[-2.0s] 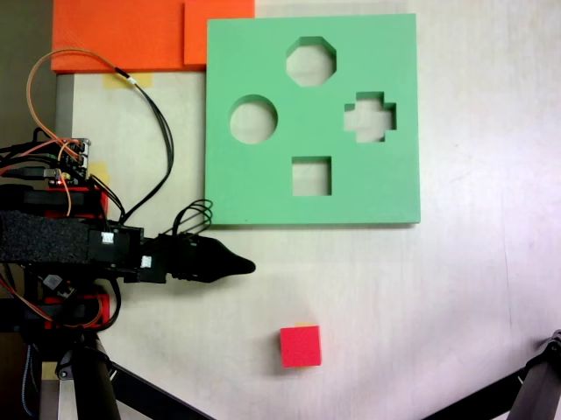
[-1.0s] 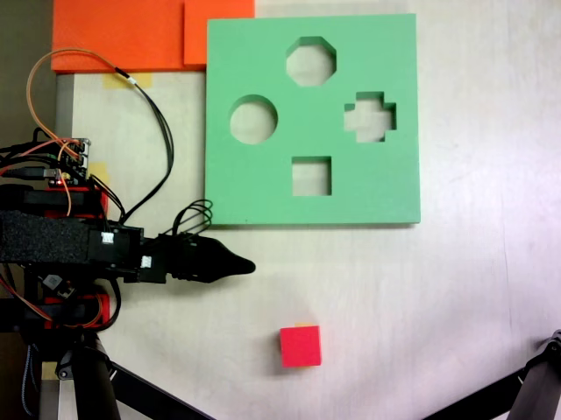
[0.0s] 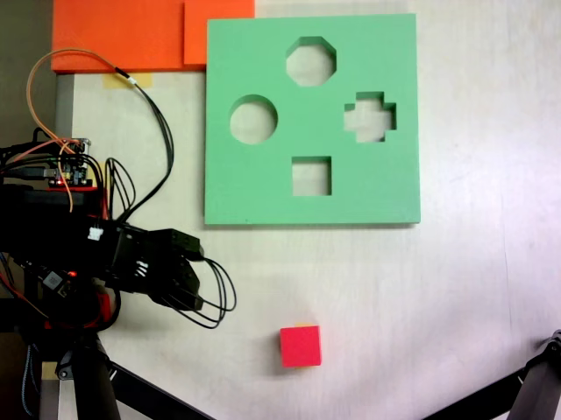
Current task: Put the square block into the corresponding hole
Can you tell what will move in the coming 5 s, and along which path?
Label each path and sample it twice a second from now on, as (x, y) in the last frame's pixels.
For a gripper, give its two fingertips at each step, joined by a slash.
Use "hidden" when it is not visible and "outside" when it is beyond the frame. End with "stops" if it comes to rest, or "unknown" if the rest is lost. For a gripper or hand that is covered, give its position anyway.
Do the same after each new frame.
red square block: (301, 346) (301, 346) (301, 346) (301, 346) (300, 342) (300, 334) (303, 303) (308, 232) (311, 176) (306, 179) (302, 180)
gripper: (220, 296)/(189, 262) (288, 358)/(228, 286) (316, 375)/(256, 301) (330, 373)/(270, 303) (329, 369)/(271, 302) (307, 351)/(276, 313) (299, 346)/(273, 313) (308, 317)/(276, 284) (318, 176)/(275, 160) (317, 190)/(276, 171) (315, 193)/(275, 174)

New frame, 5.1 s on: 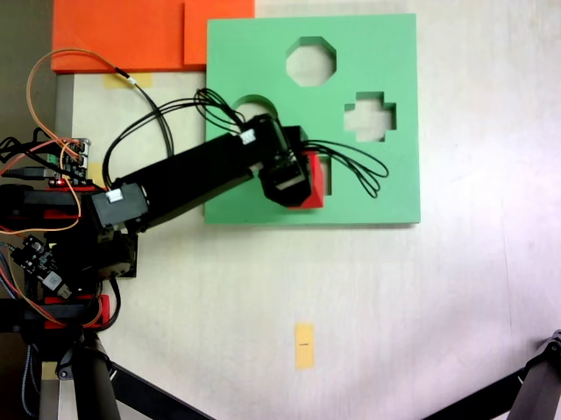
red square block: (302, 180) (302, 179) (304, 178) (307, 172) stops
gripper: (315, 193)/(275, 174) (315, 193)/(276, 175) (319, 192)/(280, 173) (324, 184)/(285, 166) (324, 177)/(285, 160) (336, 188)/(284, 165) (336, 201)/(255, 163) (275, 256)/(241, 242) (270, 277)/(224, 263) (252, 261)/(218, 258) (251, 252)/(218, 252)

